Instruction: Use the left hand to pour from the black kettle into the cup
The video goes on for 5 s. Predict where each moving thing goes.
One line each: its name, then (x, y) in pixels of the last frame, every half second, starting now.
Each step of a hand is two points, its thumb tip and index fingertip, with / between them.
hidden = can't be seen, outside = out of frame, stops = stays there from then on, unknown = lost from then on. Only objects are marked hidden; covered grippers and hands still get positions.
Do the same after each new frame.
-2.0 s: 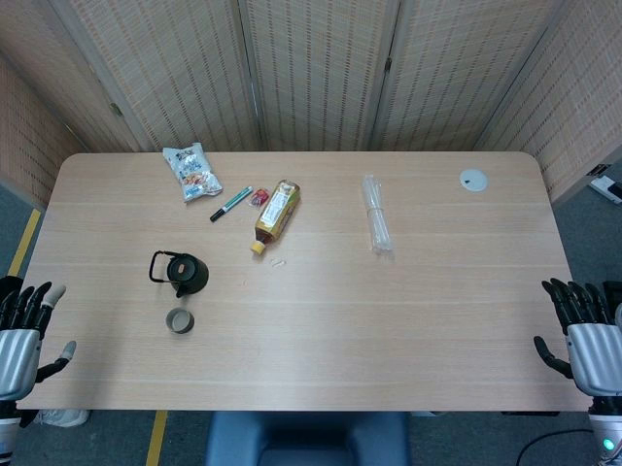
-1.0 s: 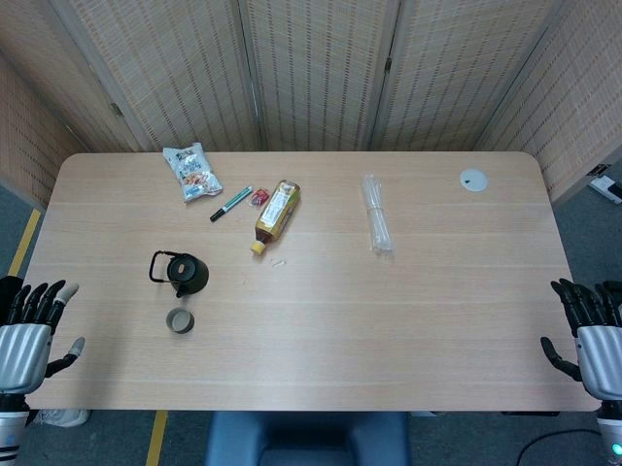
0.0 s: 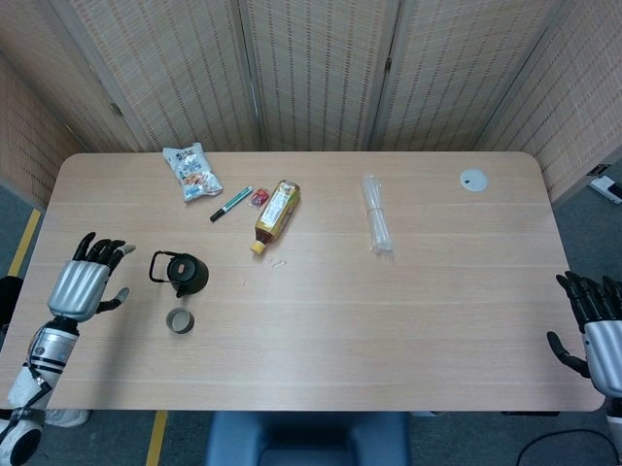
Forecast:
black kettle: (185, 273) (185, 273) (185, 273) (188, 272) (197, 272) (206, 271) (212, 269) stops
left robot hand: (127, 289)/(134, 247) (132, 274)/(141, 224) (140, 272)/(151, 223) (151, 275)/(164, 225) (164, 282)/(180, 230) (179, 287)/(199, 236) (192, 285)/(213, 235) (190, 292)/(212, 240) (191, 303)/(211, 259) (192, 306)/(209, 269) (189, 304)/(205, 272)
right robot hand: (550, 333)/(557, 276) (555, 334)/(564, 278) (554, 335)/(564, 278) (554, 336)/(564, 279) (555, 336)/(565, 280) (557, 337)/(566, 280) (559, 338)/(570, 281) (558, 338)/(569, 281) stops

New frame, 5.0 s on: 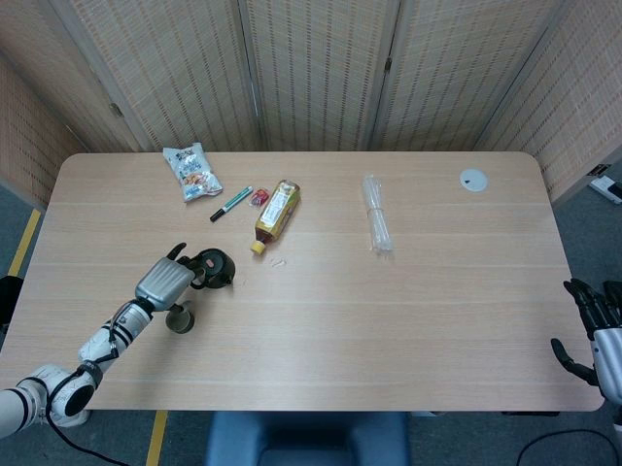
black kettle: (213, 269) (210, 274) (208, 277) (206, 278) (205, 279) (204, 280) (204, 283) (205, 287) (211, 291) stops
left robot hand: (189, 304)/(204, 273) (195, 310)/(209, 279) (193, 310)/(206, 281) (192, 316)/(203, 285) (191, 321)/(201, 288) (190, 326)/(200, 293) (192, 327)/(202, 296) (197, 323)/(208, 294) (217, 316)/(216, 291) (229, 306)/(218, 288) (229, 296)/(213, 283)

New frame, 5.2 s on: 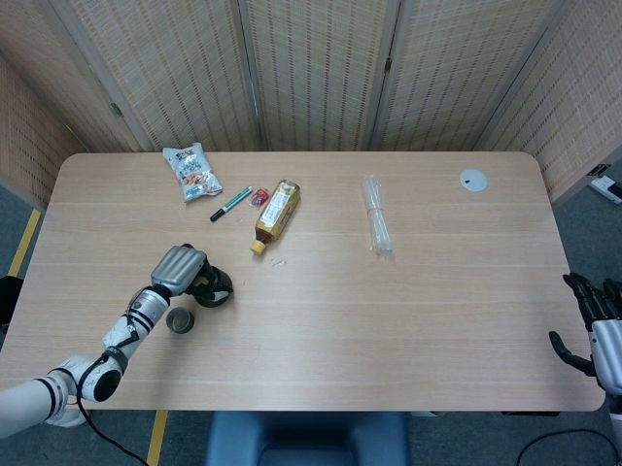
black kettle: (209, 286) (199, 284) (186, 282) (163, 279) (149, 288) (143, 300) (140, 305) (138, 303) (137, 301) stops
left robot hand: (227, 293)/(210, 281) (216, 283)/(199, 278) (198, 277)/(187, 274) (181, 277)/(173, 271) (167, 287)/(161, 280) (161, 298)/(155, 292) (160, 306)/(154, 298) stops

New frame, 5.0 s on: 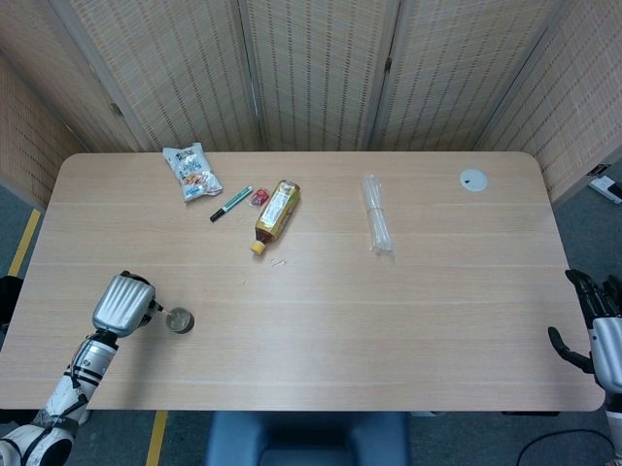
black kettle: (135, 298) (134, 298) (134, 299) (136, 301) (143, 304) (156, 298) (180, 289) (195, 282) (205, 279) stops
left robot hand: (155, 304)/(151, 294) (155, 303)/(150, 294) (155, 304)/(150, 294) (157, 305)/(151, 296) (160, 304)/(152, 296) (166, 292)/(155, 287) (193, 272)/(174, 270) (214, 266)/(195, 266) (226, 266)/(209, 264) (231, 272)/(213, 267) (227, 269)/(213, 259)
right robot hand: (551, 328)/(566, 271) (551, 328)/(567, 271) (552, 329)/(567, 272) (551, 329)/(566, 272) (550, 330)/(565, 273) (550, 329)/(566, 272) (555, 330)/(571, 274) (557, 331)/(573, 275) (559, 332)/(576, 276) (559, 332)/(576, 276) (563, 330)/(581, 273)

